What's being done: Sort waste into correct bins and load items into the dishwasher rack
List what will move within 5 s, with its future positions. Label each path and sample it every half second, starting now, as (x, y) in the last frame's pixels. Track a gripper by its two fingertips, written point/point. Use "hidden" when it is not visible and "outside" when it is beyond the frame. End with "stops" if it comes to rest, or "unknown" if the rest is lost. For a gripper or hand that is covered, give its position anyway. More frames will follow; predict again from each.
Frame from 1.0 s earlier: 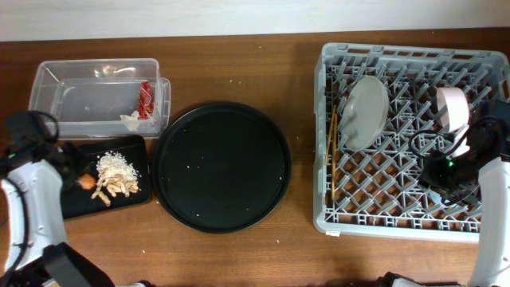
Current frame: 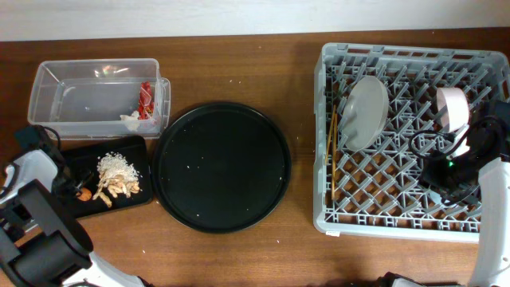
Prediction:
robot's left gripper: (69, 201)/(85, 183) (104, 140)/(139, 129) (126, 181)/(168, 175) (109, 198)/(159, 196) (114, 217)/(163, 216) (117, 225)/(165, 223) (117, 225)/(165, 223) (117, 225)/(165, 223) (117, 225)/(165, 223) (115, 218)/(163, 216) (125, 176)/(170, 177)
robot's right gripper: (420, 183)/(440, 193) (353, 141)/(387, 144) (352, 170)/(391, 173) (370, 194)/(415, 191) (370, 195)/(416, 191) (375, 204)/(421, 204) (369, 167)/(415, 163) (359, 176)/(402, 171) stops

